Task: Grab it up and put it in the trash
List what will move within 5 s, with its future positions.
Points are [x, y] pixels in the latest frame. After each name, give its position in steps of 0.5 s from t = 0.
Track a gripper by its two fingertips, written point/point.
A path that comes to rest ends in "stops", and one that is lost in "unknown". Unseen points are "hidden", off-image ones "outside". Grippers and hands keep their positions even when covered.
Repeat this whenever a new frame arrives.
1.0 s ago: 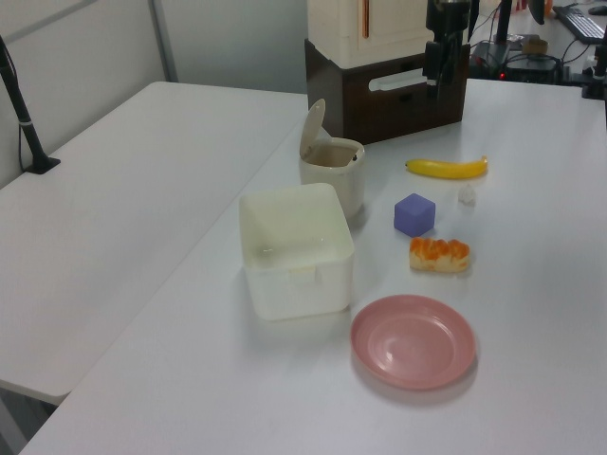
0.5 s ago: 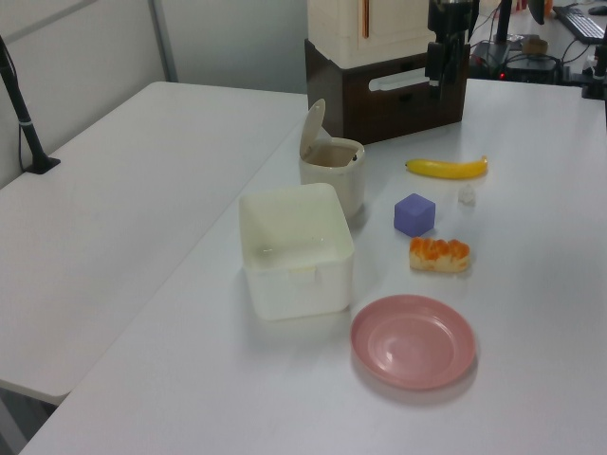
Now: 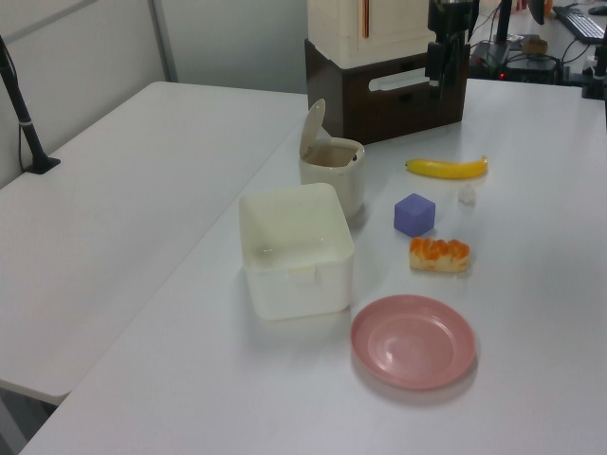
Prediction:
gripper: [450, 85]/[435, 98] [449, 85]/[435, 98] [449, 87]/[435, 100] [448, 92]/[434, 105] [447, 93]/[434, 107] [446, 101]/[433, 116] [443, 118]/[430, 135] [446, 144]/[436, 165] [462, 158]/[456, 181] [468, 177]/[465, 198] [465, 190]/[464, 198]

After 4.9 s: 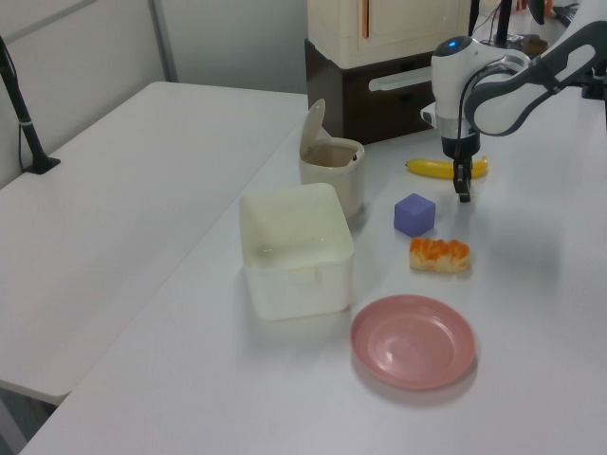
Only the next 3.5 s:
crumpled white paper ball: [467, 194] [448, 176] [414, 191] [380, 157] [345, 132] hidden hidden hidden
gripper: [467, 191]/[465, 200] [447, 172]/[446, 180] [416, 198]/[413, 206] [387, 170]/[382, 177] [347, 126]/[340, 132] [345, 117]/[327, 132] [408, 116]/[387, 137] [439, 108]/[422, 126]

